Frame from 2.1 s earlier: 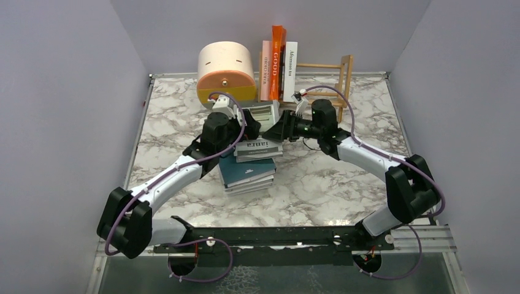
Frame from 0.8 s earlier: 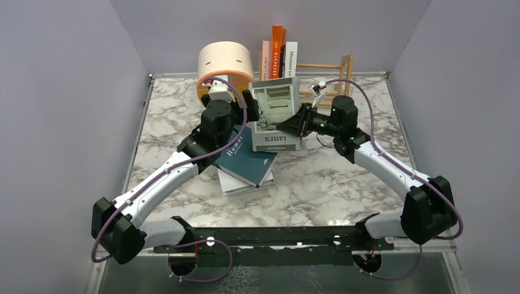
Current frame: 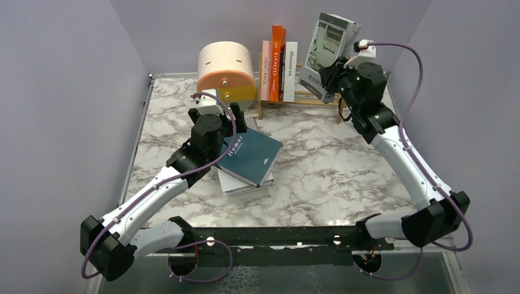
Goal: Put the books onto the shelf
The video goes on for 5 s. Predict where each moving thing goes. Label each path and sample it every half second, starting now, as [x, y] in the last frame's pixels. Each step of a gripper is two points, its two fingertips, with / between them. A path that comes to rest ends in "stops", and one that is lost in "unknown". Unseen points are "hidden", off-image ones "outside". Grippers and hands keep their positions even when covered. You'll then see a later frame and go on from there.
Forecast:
grey ianra book: [328, 57] [319, 62] [309, 68] [302, 71] stops
robot's left gripper: [215, 115]/[242, 112] [217, 117]/[245, 115] [217, 117]/[244, 115] [215, 117]/[242, 115] [213, 116]/[240, 114] [212, 115]/[239, 113] [205, 121]/[232, 116] [197, 141]/[223, 134] [193, 152]/[219, 144] [195, 156]/[221, 148] [200, 148]/[226, 142]
robot's right gripper: [321, 69]/[326, 70] [315, 77]/[319, 77] [307, 80]/[311, 80] [300, 80]/[303, 80] [292, 79]/[302, 80] [293, 76]/[304, 78] [298, 75]/[312, 76] [279, 106]/[294, 103] [267, 119]/[283, 114] [266, 123]/[282, 119] [271, 122]/[289, 118]

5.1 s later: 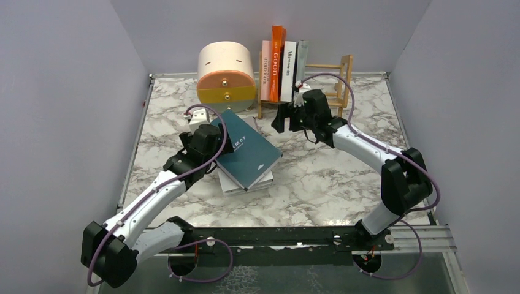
teal Humor book: [245, 149] [247, 148] [249, 147] [250, 145] [257, 144] [264, 142] [270, 139] [275, 129] [304, 75] [331, 51] [326, 57]
robot's left gripper: [202, 146]/[227, 140] [210, 138]/[235, 132] [218, 135]/[243, 130] [225, 136]/[249, 132] [233, 134]/[257, 131] [240, 136]/[264, 134] [247, 132]/[271, 131] [214, 123]/[242, 119] [201, 125]/[229, 118] [210, 126]/[238, 122] [212, 126]/[239, 123]
robot's right gripper: [273, 124]/[291, 121] [276, 138]/[294, 134] [287, 134]/[303, 134] [283, 143]/[292, 143] [279, 148]/[285, 149] [272, 152]/[277, 153] [273, 152]/[275, 153] [277, 148]/[279, 148] [301, 85]/[307, 84] [321, 71]/[330, 72] [321, 77]/[330, 77]

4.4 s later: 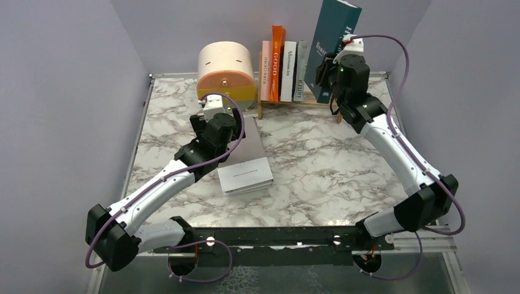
teal Humor book: [331, 50] [327, 56] [322, 62] [317, 63] [313, 64] stops
robot's left gripper: [209, 127]/[237, 122] [213, 126]/[240, 123] [209, 125]/[236, 122] [207, 126]/[233, 122] [205, 126]/[231, 121] [205, 126]/[231, 121] [203, 132]/[230, 127] [204, 147]/[230, 142] [214, 154]/[238, 149] [222, 154]/[245, 150] [229, 153]/[252, 149]
robot's right gripper: [319, 68]/[328, 68] [322, 74]/[331, 75] [315, 77]/[322, 77] [306, 80]/[313, 80] [302, 80]/[312, 81] [303, 73]/[315, 74] [308, 80]/[321, 80] [284, 133]/[295, 130] [275, 152]/[287, 150] [268, 160]/[278, 160] [265, 162]/[273, 162]

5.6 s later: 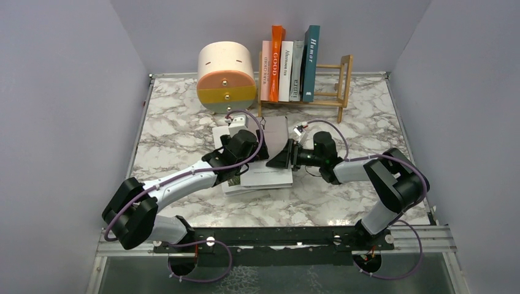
taupe and white book: [266, 152] [271, 144] [281, 123] [313, 75] [346, 51] [348, 63] [330, 66] [323, 66] stops
robot's left gripper: [243, 151]/[267, 148] [248, 142]/[272, 139] [223, 123]/[250, 119] [205, 127]/[233, 122] [206, 129]/[233, 124] [205, 129]/[231, 124] [205, 129]/[232, 125] [204, 129]/[230, 125] [203, 130]/[229, 125] [201, 132]/[227, 128] [202, 147]/[227, 142]
robot's right gripper: [267, 164]/[273, 166] [273, 158]/[277, 158] [281, 144]/[285, 142] [313, 87]/[321, 86] [336, 71]/[346, 72] [338, 77]/[347, 78] [321, 83]/[329, 82] [315, 81]/[322, 81] [310, 80]/[322, 80] [315, 67]/[329, 67] [306, 100]/[319, 99]

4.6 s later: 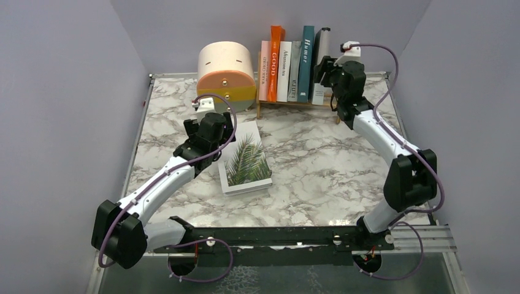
white palm leaf book: [244, 158] [244, 158] [244, 158] [246, 158] [252, 156] [261, 153] [266, 152] [274, 145] [286, 126] [298, 107] [327, 78]
robot's left gripper: [201, 134]/[227, 129] [202, 149]/[227, 144] [212, 163]/[236, 158] [223, 162]/[246, 157] [230, 159]/[253, 155] [240, 156]/[263, 153] [246, 155]/[269, 152] [254, 148]/[276, 146] [243, 136]/[268, 133] [220, 137]/[246, 133] [217, 137]/[244, 133]
robot's right gripper: [317, 67]/[331, 68] [299, 113]/[312, 111] [279, 154]/[293, 152] [270, 163]/[281, 163] [267, 166]/[276, 166] [265, 167]/[273, 168] [268, 169]/[274, 170] [275, 165]/[279, 165] [283, 161]/[288, 160] [299, 133]/[304, 131] [331, 83]/[340, 84]

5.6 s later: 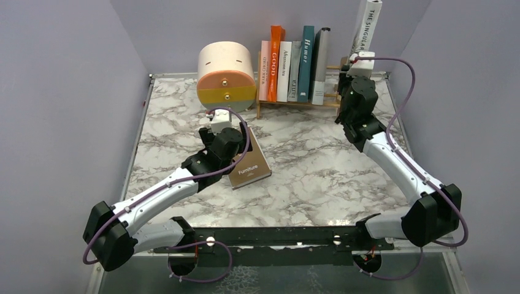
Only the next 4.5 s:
white palm leaf book: [362, 42] [347, 54] [337, 63] [333, 66] stops
robot's left gripper: [219, 138]/[246, 135] [222, 139]/[248, 136] [222, 138]/[247, 135] [220, 138]/[245, 135] [219, 138]/[244, 135] [218, 138]/[244, 135] [218, 139]/[243, 136] [212, 152]/[237, 148] [215, 169]/[237, 163] [221, 163]/[242, 157]
robot's right gripper: [350, 72]/[359, 73] [338, 79]/[346, 79] [326, 88]/[334, 88] [325, 87]/[332, 86] [324, 86]/[331, 86] [320, 87]/[333, 87] [324, 72]/[339, 72] [288, 108]/[303, 103] [281, 147]/[293, 144] [275, 156]/[285, 153]

